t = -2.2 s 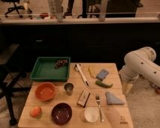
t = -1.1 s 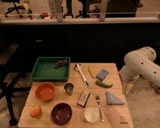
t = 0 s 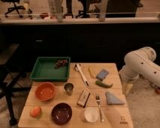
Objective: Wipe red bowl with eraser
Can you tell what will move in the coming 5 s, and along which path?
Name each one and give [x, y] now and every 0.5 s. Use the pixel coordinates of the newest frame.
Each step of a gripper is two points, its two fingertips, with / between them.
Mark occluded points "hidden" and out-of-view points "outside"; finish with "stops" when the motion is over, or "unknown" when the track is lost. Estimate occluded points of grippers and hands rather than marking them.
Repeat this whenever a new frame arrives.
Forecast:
robot's right gripper: [123, 94]/[118, 76] [118, 93]/[111, 75] [110, 95]/[99, 78] [106, 96]/[94, 81] [105, 95]/[93, 80] [99, 92]/[86, 80] [95, 93]/[82, 82] [91, 95]/[77, 84] [90, 96]/[76, 87] [90, 98]/[76, 90] [91, 99]/[76, 92]

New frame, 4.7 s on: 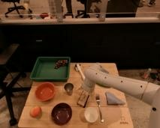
white and black board eraser: [84, 99] [84, 99] [84, 99] [83, 99] [84, 98] [85, 98] [86, 96] [86, 94] [84, 93] [84, 93] [78, 89]
robot's right gripper: [91, 99]/[76, 92] [92, 98]/[77, 92] [91, 98]/[77, 91] [89, 97]/[77, 92] [85, 95]/[81, 94] [86, 93]/[85, 93] [88, 91]/[87, 90] [89, 89]/[88, 88] [87, 87]/[86, 87] [86, 87]/[85, 87] [84, 86]/[84, 85]

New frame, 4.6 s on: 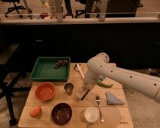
white and black board eraser: [84, 93] [76, 88] [69, 84] [66, 83] [62, 83] [62, 83] [56, 83] [50, 86] [48, 88] [48, 89] [48, 90]
robot's right gripper: [86, 87]/[85, 87] [83, 85]/[82, 84] [73, 79]/[72, 79] [71, 80]/[70, 79] [66, 80]/[66, 79] [67, 80]/[66, 79] [60, 79]/[59, 79] [54, 81]/[53, 80] [51, 84]/[50, 83] [51, 85]/[50, 84] [51, 86]/[50, 86]

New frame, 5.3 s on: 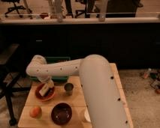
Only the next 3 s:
white and black board eraser: [46, 89] [43, 91] [45, 89] [47, 86] [47, 86] [45, 90] [46, 92]
robot's right gripper: [49, 85]/[48, 85] [45, 87]/[45, 87] [55, 87]/[55, 87] [56, 84]/[56, 84] [50, 82]/[50, 81] [47, 86]/[47, 86] [51, 88]/[50, 88]

